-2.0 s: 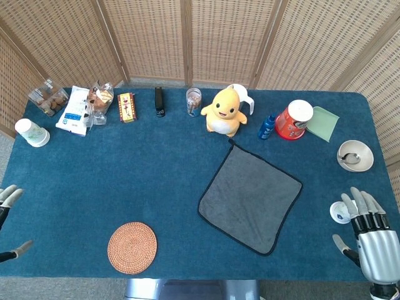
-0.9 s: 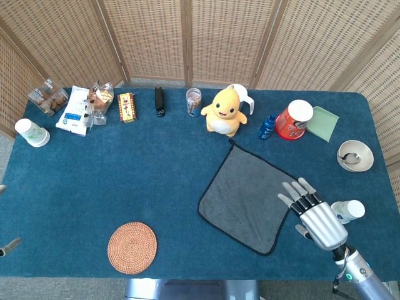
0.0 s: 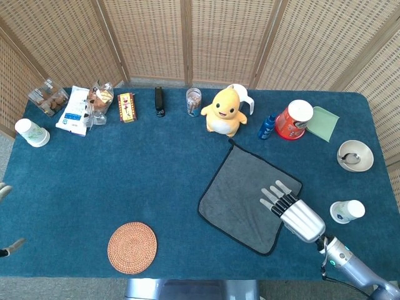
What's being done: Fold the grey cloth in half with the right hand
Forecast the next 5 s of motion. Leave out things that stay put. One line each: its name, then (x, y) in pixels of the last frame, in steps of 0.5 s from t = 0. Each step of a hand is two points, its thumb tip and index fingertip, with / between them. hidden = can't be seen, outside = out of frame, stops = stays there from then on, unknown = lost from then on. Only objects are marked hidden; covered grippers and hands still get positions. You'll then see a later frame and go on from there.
right robot hand: (284, 222)/(261, 199) (283, 217)/(262, 197) (281, 216)/(261, 198) (280, 215)/(259, 197) (278, 214)/(259, 197) (277, 213)/(264, 202) (275, 212)/(269, 208) (274, 213)/(271, 212) (273, 213)/(271, 213) (269, 212)/(266, 211) (261, 208)/(258, 207)

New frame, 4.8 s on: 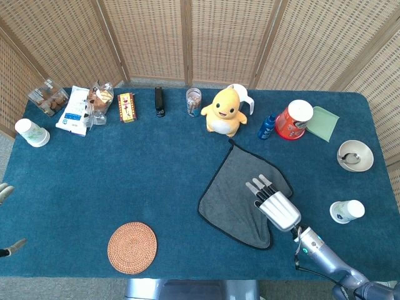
grey cloth with blue underside: (246, 197) (244, 195) (241, 193) (237, 192) (235, 189) stops
right robot hand: (264, 211)/(261, 210) (257, 205)/(253, 203) (248, 201)/(244, 199) (239, 199)/(234, 196) (238, 191)/(233, 188) (234, 191)/(229, 187) (231, 190)/(228, 187) (228, 191)/(220, 177) (225, 194)/(210, 162) (223, 203)/(206, 177) (212, 202)/(195, 178)

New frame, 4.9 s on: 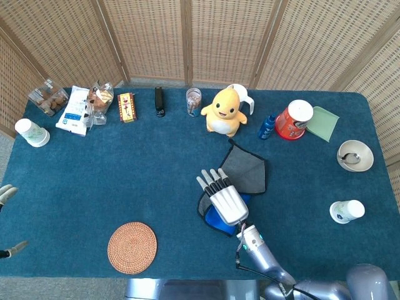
right robot hand: (214, 202)/(198, 178) (203, 203)/(186, 178) (201, 201)/(183, 175) (203, 197)/(185, 170) (205, 192)/(190, 163) (202, 192)/(188, 163) (201, 193)/(186, 164) (206, 194)/(189, 165) (220, 192)/(204, 164) (237, 189)/(221, 161) (248, 188)/(231, 161)

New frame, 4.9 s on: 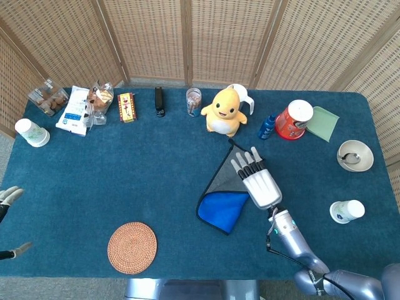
right robot hand: (249, 187)/(232, 161) (246, 190)/(229, 163) (245, 190)/(228, 163) (242, 187)/(225, 161) (235, 184)/(218, 157) (234, 189)/(215, 166) (240, 190)/(221, 168) (243, 188)/(228, 166) (244, 187)/(233, 171) (242, 185)/(235, 177) (243, 184)/(234, 170)

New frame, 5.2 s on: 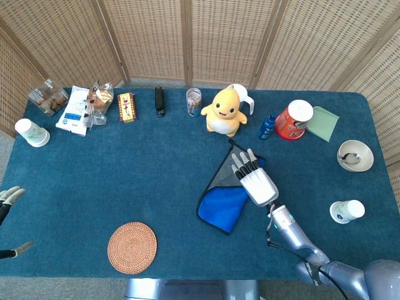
right robot hand: (244, 184)/(233, 166) (251, 184)/(234, 160) (251, 184)/(234, 161) (250, 184)/(234, 161) (249, 183)/(235, 163) (246, 181)/(240, 174) (241, 179)/(237, 174) (238, 176)/(232, 171) (238, 174)/(231, 163) (242, 175)/(229, 156) (249, 178)/(233, 156)

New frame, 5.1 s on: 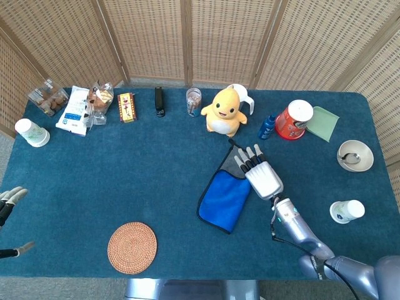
right robot hand: (250, 179)/(235, 157) (243, 177)/(227, 154) (234, 174)/(219, 154) (234, 173)/(220, 153) (236, 171)/(222, 148) (234, 167)/(220, 142) (231, 163)/(219, 137) (227, 158)/(216, 130) (226, 152)/(214, 124) (227, 152)/(215, 125) (229, 156)/(216, 130)

